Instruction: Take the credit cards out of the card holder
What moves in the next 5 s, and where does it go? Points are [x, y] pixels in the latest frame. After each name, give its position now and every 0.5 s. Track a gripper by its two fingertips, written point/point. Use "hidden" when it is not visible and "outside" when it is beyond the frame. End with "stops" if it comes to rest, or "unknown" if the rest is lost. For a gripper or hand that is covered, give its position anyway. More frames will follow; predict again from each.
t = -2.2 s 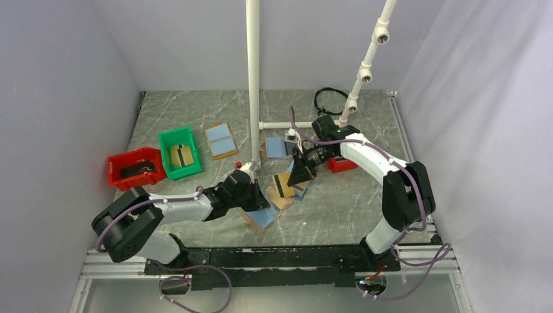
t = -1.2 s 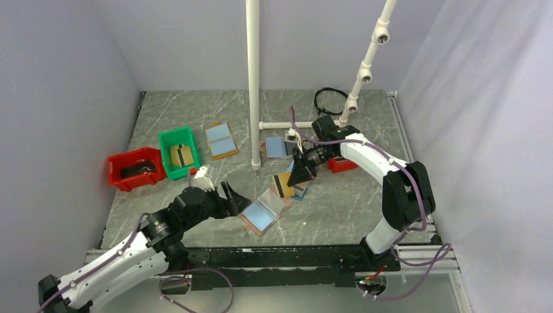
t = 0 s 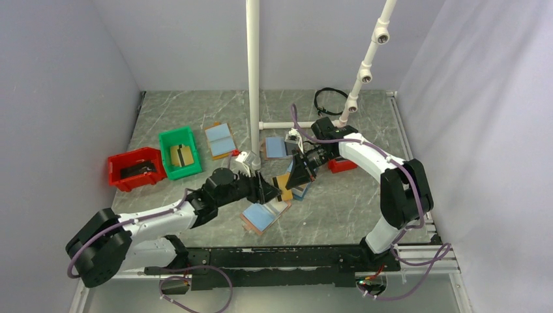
gold card with black stripe: [283, 187] [281, 186] [258, 182] [203, 168] [181, 155] [176, 153] [181, 156] stops
robot's left gripper: [273, 188]/[281, 191] [282, 190]/[282, 190] [259, 189]/[259, 189] [205, 173]/[205, 173] [180, 157]/[180, 157] [177, 152]/[177, 152] [171, 149]/[179, 141] [192, 166]/[200, 155] [232, 198]/[240, 190] [253, 204]/[260, 199] [259, 206]/[265, 201]
robot's right gripper: [286, 187]/[286, 187] [287, 187]/[287, 186] [288, 187]/[289, 182] [288, 186]/[289, 181] [288, 186]/[289, 181] [288, 186]/[289, 180] [288, 186]/[289, 180] [289, 187]/[289, 182] [284, 192]/[285, 188] [281, 193]/[284, 190] [279, 199]/[283, 196]

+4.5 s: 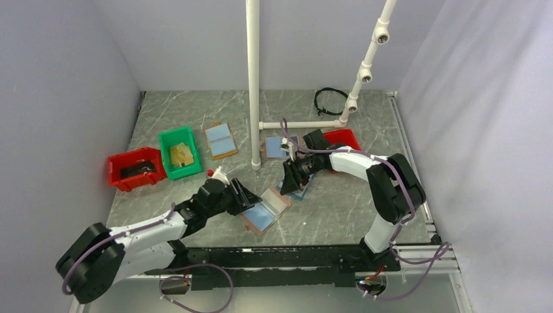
robot's left gripper: [254, 203]/[261, 199] [259, 206]/[265, 201] [261, 205]/[266, 201] [262, 205]/[268, 200] [263, 204]/[270, 198] [263, 204]/[272, 197] [263, 204]/[268, 200] [260, 206]/[264, 203] [255, 210]/[258, 207] [242, 217]/[249, 213] [247, 199]/[255, 195]
robot's right gripper: [281, 193]/[284, 190] [279, 199]/[283, 196] [279, 201]/[282, 199] [277, 202]/[280, 200] [274, 204]/[276, 203] stops

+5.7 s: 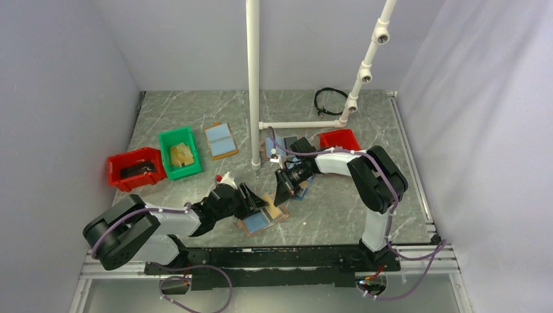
brown card holder with blue sleeves: [264, 214] [264, 214] [264, 214] [263, 214] [263, 212] [265, 209] [266, 208] [267, 208] [269, 209] [271, 205] [273, 202]
gold card with black stripe: [270, 208] [270, 208] [271, 208] [272, 207] [271, 204] [272, 203] [272, 203] [272, 203] [274, 204] [275, 200] [277, 196]
robot's left gripper: [260, 209]/[267, 203] [260, 208]/[266, 203] [260, 208]/[266, 204] [260, 208]/[266, 204] [257, 205]/[264, 201] [260, 205]/[267, 200] [264, 203]/[266, 202] [264, 204]/[265, 203] [266, 204]/[270, 203] [270, 198]/[274, 196] [270, 196]/[274, 193]
robot's right gripper: [274, 205]/[274, 205] [274, 205]/[275, 205] [273, 205]/[274, 205] [273, 207]/[273, 207] [273, 202]/[273, 202] [273, 202]/[273, 202] [275, 201]/[275, 201] [275, 202]/[275, 202] [276, 202]/[276, 202] [279, 195]/[279, 195] [280, 192]/[280, 192]

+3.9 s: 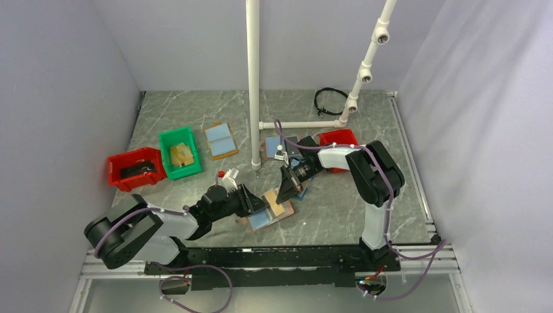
robot's left gripper: [266, 205]/[269, 204] [270, 199]/[273, 197] [270, 196]/[274, 193] [270, 196]/[275, 192] [270, 194]/[274, 191] [270, 194]/[270, 194] [266, 197]/[266, 197] [261, 199]/[261, 199] [261, 203]/[264, 202] [267, 200]/[270, 199] [268, 199]/[269, 199]
robot's right gripper: [276, 203]/[276, 203] [278, 196]/[278, 196] stops

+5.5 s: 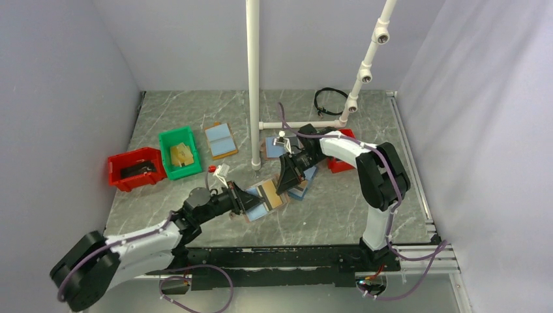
gold card with black stripe: [270, 195] [263, 204] [269, 204] [269, 201] [264, 201] hidden hidden hidden [182, 155] stops
robot's left gripper: [264, 199]/[264, 199] [256, 207]/[256, 207] [262, 206]/[262, 206] [263, 203]/[263, 203] [256, 203]/[256, 203] [249, 204]/[249, 204] [235, 195]/[235, 195] [200, 170]/[200, 170] [173, 146]/[173, 146] [174, 147]/[174, 147] [169, 146]/[185, 139]
robot's right gripper: [277, 193]/[276, 192] [283, 194]/[283, 190] [280, 198]/[279, 194] [279, 199]/[279, 199] [281, 198]/[280, 198] [280, 199]/[280, 199] stops

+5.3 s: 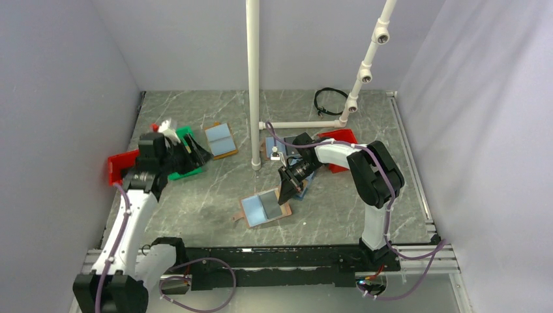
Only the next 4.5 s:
robot's left gripper: [201, 162]/[213, 156] [249, 205]/[260, 202] [257, 209]/[269, 206] [260, 204]/[271, 201] [260, 204]/[271, 200] [260, 205]/[271, 202] [252, 202]/[267, 199] [220, 171]/[240, 167] [204, 154]/[227, 151] [199, 156]/[222, 153]
robot's right gripper: [279, 203]/[280, 203] [280, 204]/[281, 204] [284, 199]/[287, 195] [283, 196]/[285, 194] [279, 198]/[283, 196] [278, 201]/[282, 200] [284, 190]/[287, 187] [316, 160]/[329, 143] [337, 143]/[357, 131] [339, 139]/[359, 129]

